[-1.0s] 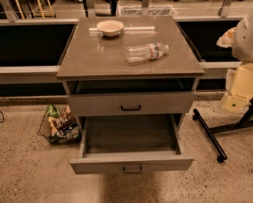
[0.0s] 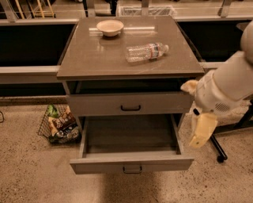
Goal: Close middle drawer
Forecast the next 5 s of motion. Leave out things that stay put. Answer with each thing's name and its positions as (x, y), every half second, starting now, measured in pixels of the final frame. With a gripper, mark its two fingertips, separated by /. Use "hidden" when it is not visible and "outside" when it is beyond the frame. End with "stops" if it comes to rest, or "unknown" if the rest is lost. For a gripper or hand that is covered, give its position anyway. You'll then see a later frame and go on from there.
robot gripper: (181, 88)/(191, 146) (171, 102)/(181, 160) (167, 108)/(177, 166) (163, 136)/(172, 179) (157, 165)/(161, 186) (157, 177)/(158, 181) (157, 181)/(158, 184) (159, 183)/(160, 186) (160, 179)/(162, 182) (160, 173)/(163, 182) (161, 165)/(166, 190)

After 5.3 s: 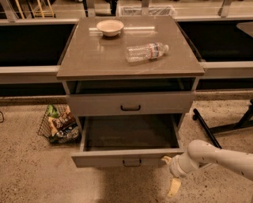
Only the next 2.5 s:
gray drawer with black handle: (131, 139) (131, 135) (130, 132) (130, 130) (130, 125) (130, 122)
robot gripper: (162, 159)/(169, 196) (158, 152)/(165, 183) (157, 148)/(159, 165) (158, 147)/(159, 153) (160, 139)/(161, 154) (161, 132)/(163, 159)

